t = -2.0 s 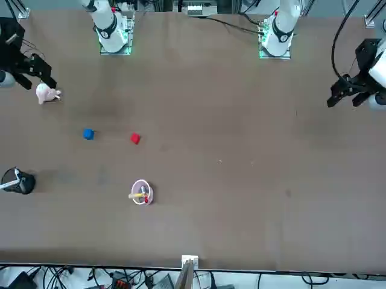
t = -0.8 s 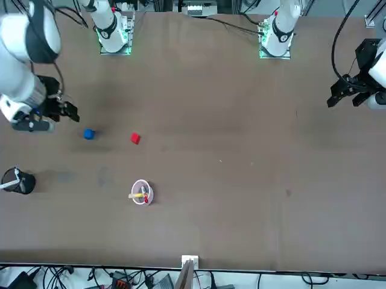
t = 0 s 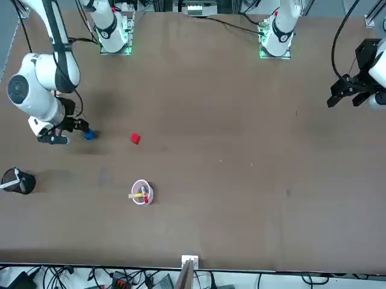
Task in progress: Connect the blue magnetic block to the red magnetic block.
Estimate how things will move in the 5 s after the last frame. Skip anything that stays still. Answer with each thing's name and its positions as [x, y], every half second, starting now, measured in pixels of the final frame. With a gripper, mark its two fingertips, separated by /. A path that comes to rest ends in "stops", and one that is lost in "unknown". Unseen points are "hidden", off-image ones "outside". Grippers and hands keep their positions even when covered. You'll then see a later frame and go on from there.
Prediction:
left gripper: [89, 131]/[72, 131] [91, 133]/[76, 132] [93, 134]/[80, 133] [93, 135]/[83, 135] [96, 137]/[86, 137] [98, 138]/[88, 137] [100, 139]/[86, 138] [109, 137]/[92, 136] [133, 138]/[118, 137] [147, 135]/[132, 134] [144, 136]/[130, 133]

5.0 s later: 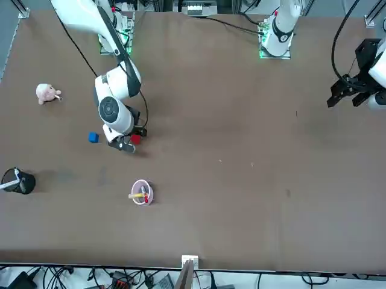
red magnetic block: [136, 138] [136, 138] [136, 139] [136, 139] [135, 140] [135, 140] [135, 140] hidden hidden [107, 139] [104, 139]
left gripper: [144, 136]/[130, 133] [144, 137]/[130, 132] [142, 139]/[130, 135] [141, 140]/[131, 137] [141, 140]/[130, 137] [141, 140]/[130, 137] [140, 142]/[130, 137] [131, 143]/[124, 135] [117, 146]/[114, 135] [107, 145]/[106, 134] [103, 145]/[104, 133]

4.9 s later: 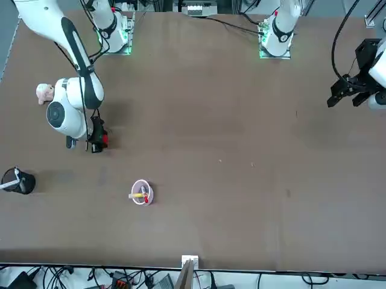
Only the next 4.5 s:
left gripper: [103, 145]/[104, 134] [102, 144]/[103, 132] [101, 143]/[102, 132] [100, 144]/[101, 131] [101, 147]/[100, 127] [96, 142]/[90, 121] [83, 133]/[71, 118] [63, 125]/[42, 121] [61, 119]/[37, 119] [51, 93]/[27, 96]

